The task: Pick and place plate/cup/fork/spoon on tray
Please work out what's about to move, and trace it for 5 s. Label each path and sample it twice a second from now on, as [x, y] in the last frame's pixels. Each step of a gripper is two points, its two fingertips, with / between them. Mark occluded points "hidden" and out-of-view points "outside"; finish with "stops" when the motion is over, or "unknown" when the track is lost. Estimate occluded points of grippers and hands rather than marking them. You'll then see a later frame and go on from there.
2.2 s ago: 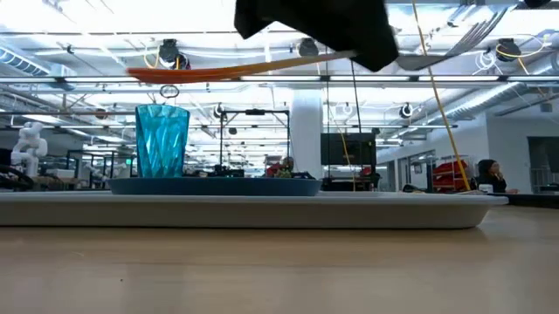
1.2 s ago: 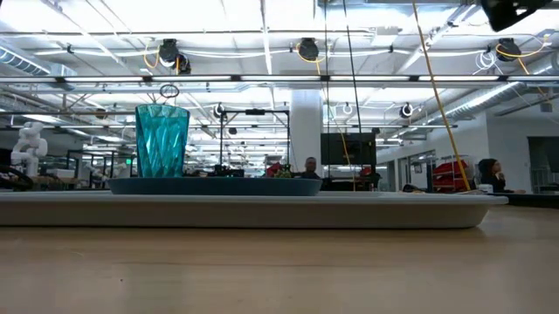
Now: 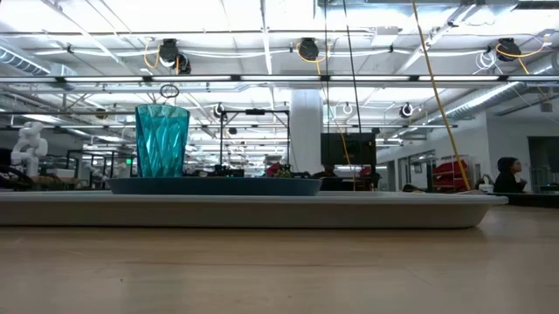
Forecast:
fork with orange handle: hidden hidden hidden hidden hidden hidden hidden hidden hidden [393, 10] [397, 26]

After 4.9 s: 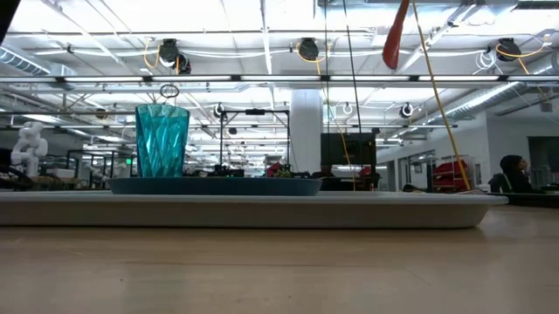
fork with orange handle: [397, 24] [397, 32] [402, 32] [374, 50] [355, 103] [355, 130] [352, 164] [354, 175] [357, 187] [354, 199] [354, 200]
robot's right gripper: outside outside outside outside [344, 93]/[344, 93] [341, 102]/[342, 103] [342, 159]/[343, 160] [346, 165]/[347, 165] [346, 186]/[349, 188] [343, 192]/[350, 195] [374, 188]/[385, 194]

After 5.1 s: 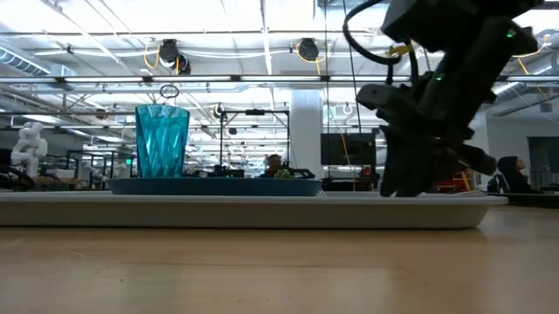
fork with orange handle: [354, 200] [351, 200] [341, 200] [341, 200] [341, 200] hidden hidden [367, 199] stops
light grey tray: [246, 210] [244, 210] [232, 211] stops
dark blue plate: [215, 188] [211, 188] [193, 188] stops
robot's left gripper: outside outside outside outside [255, 127]/[261, 127] [298, 183]/[311, 195] [302, 194]/[315, 207] [331, 190]/[348, 201] [256, 138]/[260, 144] [235, 191]/[239, 206] [249, 223]/[256, 241]
robot's right gripper: [385, 192]/[397, 198] [399, 200]/[410, 204] [382, 206]/[392, 211] [387, 203]/[398, 210] [386, 203]/[396, 209] [382, 202]/[392, 208] [371, 201]/[381, 208] [369, 201]/[378, 207] [345, 166]/[354, 174] [350, 179]/[359, 185] [358, 189]/[367, 193]

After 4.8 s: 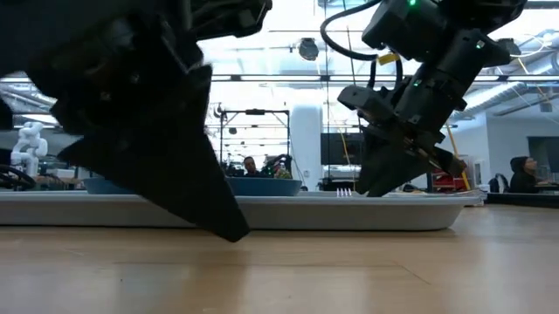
fork with orange handle: [367, 199] [365, 199] [349, 199] [349, 199] [348, 199] [345, 199] stops
light grey tray: [232, 211] [232, 210] [229, 208] [229, 208] [227, 208] [222, 208] stops
robot's left gripper: [244, 221]/[250, 239] [272, 216]/[281, 231] [295, 211]/[308, 224] [299, 153]/[310, 155] [187, 208]/[184, 222] [214, 218]/[213, 231] [219, 217]/[219, 229] [171, 72]/[157, 42] outside outside outside
robot's right gripper: [361, 189]/[370, 194] [357, 191]/[366, 195] [342, 199]/[350, 203] [339, 189]/[348, 195] [344, 196]/[353, 201] [337, 203]/[346, 208] [326, 195]/[335, 201] [328, 155]/[334, 164] [459, 36]/[441, 64] outside outside

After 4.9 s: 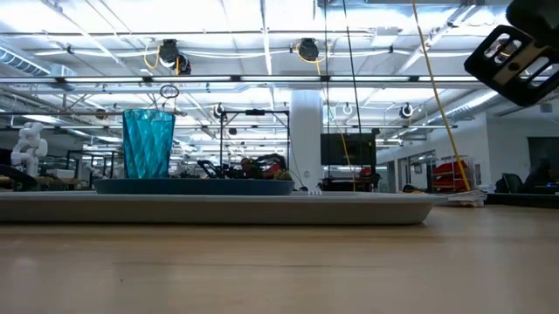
spoon with yellow handle: hidden hidden hidden hidden [108, 136] [240, 107] [268, 96] [269, 97] [272, 98] [304, 88] [380, 60]
robot's left gripper: outside outside outside outside [77, 174]/[62, 179] [256, 121]/[254, 122] [267, 114]/[265, 115] [266, 113]/[265, 114] [270, 110]/[268, 111] [273, 26]/[276, 7] outside
robot's right gripper: outside outside outside outside [398, 6]/[389, 27] outside/[344, 13] [336, 48]/[334, 71] [328, 56]/[328, 67] [330, 58]/[330, 65] [357, 78]/[357, 83] [453, 4]/[450, 16]

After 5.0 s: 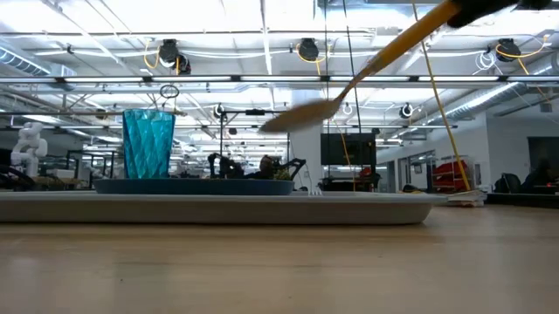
spoon with yellow handle: [380, 60] [443, 66] [432, 104] [408, 141] [377, 165] [375, 174] [378, 182] [377, 191] [376, 197] stops
robot's right gripper: [453, 4]/[450, 16] [498, 21]/[498, 25] [476, 62]/[481, 63] [423, 124]/[429, 125] [386, 152]/[392, 154] [388, 156]/[394, 157] [397, 171]/[404, 172] [392, 174]/[407, 177] [364, 163]/[380, 168] [323, 158]/[334, 165] [336, 186]/[348, 191]

